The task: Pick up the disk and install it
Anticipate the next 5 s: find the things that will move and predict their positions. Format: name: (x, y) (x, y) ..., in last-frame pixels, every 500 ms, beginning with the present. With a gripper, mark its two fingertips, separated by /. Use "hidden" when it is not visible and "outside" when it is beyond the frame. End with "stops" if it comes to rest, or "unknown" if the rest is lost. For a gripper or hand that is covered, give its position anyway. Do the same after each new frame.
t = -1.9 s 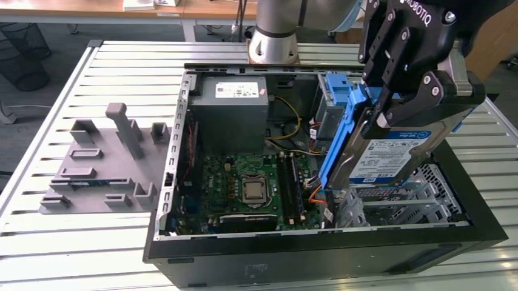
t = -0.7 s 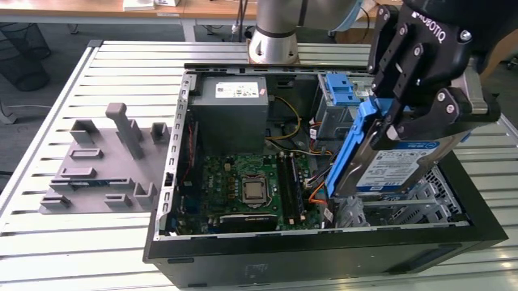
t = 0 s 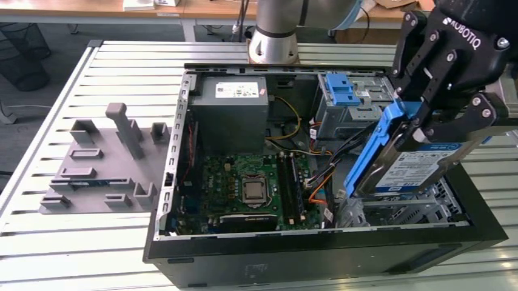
hard disk in blue caddy: (416, 151) (421, 152) (423, 153) (423, 154) (422, 155) (422, 157) (421, 158) (420, 160) (418, 162) (418, 162) (411, 171)
gripper: (393, 127)/(403, 147) (399, 127)/(409, 148) (404, 128)/(414, 148) (407, 130)/(418, 150) (408, 131)/(419, 151) (408, 132)/(418, 152) (405, 131)/(415, 150) (404, 133)/(414, 152) stops

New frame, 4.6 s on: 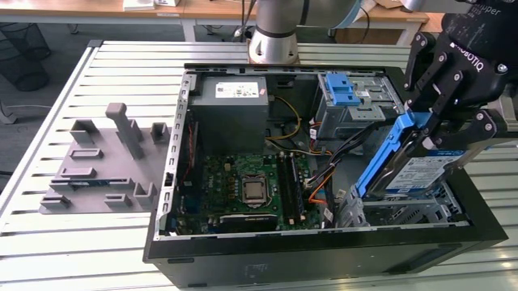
hard disk in blue caddy: (418, 162) (409, 173) (399, 184) (390, 196) (380, 207) (376, 212) stops
gripper: (404, 134)/(413, 153) (402, 130)/(415, 157) (399, 133)/(413, 162) (397, 141)/(407, 164) (398, 152)/(401, 160) (398, 158)/(398, 158) (394, 163)/(394, 163) stops

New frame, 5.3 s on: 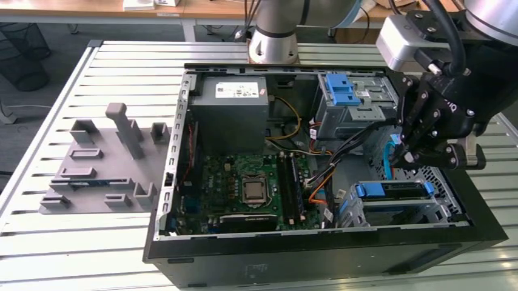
gripper: (400, 164)/(400, 165) (415, 163)/(415, 163) (421, 163)/(421, 163) stops

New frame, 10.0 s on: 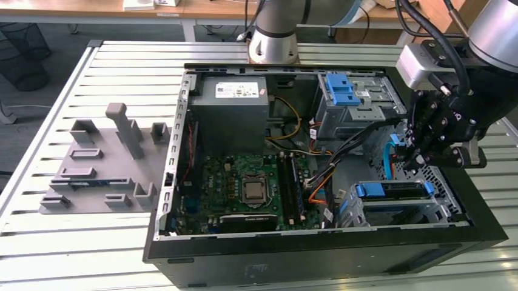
gripper: (410, 163)/(411, 166) (410, 163)/(411, 166) (411, 164)/(412, 168) (411, 168)/(413, 172) (412, 171)/(414, 175) (411, 173)/(413, 177) (410, 173)/(412, 177) stops

